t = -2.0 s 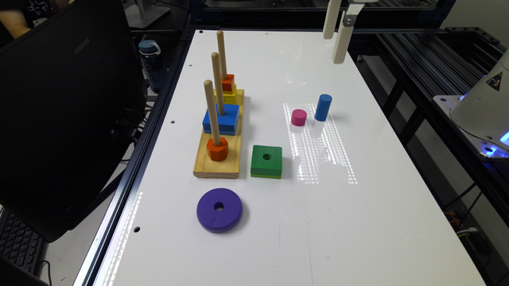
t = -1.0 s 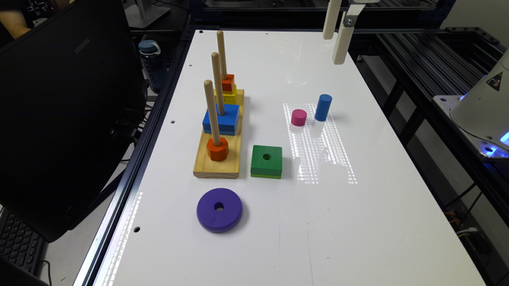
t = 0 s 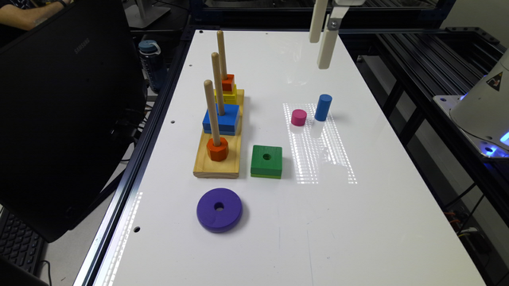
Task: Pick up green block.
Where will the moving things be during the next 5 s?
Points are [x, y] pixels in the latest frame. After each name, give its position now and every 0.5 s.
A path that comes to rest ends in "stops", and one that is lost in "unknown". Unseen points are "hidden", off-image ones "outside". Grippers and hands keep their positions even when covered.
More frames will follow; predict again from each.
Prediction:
gripper: [317, 50] [306, 55] [289, 65] [285, 70] [289, 79] [289, 79] [289, 82] [284, 99] [285, 103] [282, 114] [279, 117]

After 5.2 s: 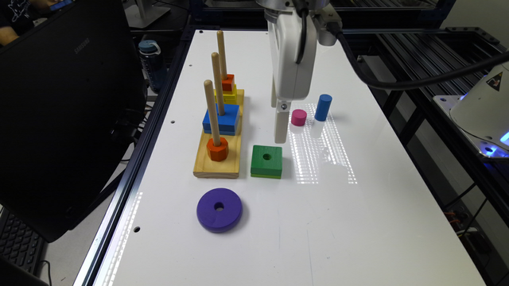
gripper: [278, 116] [277, 116] [275, 125] [274, 131] [272, 142] [270, 142] [270, 144] [270, 146] [268, 153] stops

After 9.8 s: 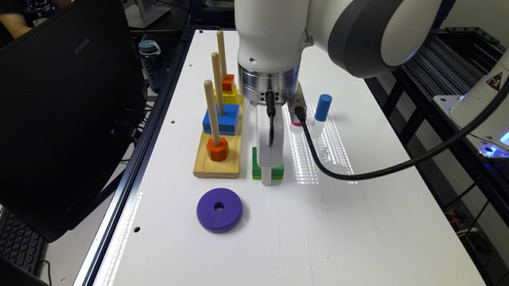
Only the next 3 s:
green square block: [268, 163] [268, 162] [268, 156] [271, 139] [275, 119] [280, 99] [283, 87]
gripper: [266, 160] [266, 159] [264, 151] [267, 142] [273, 125] [279, 102] [282, 84]

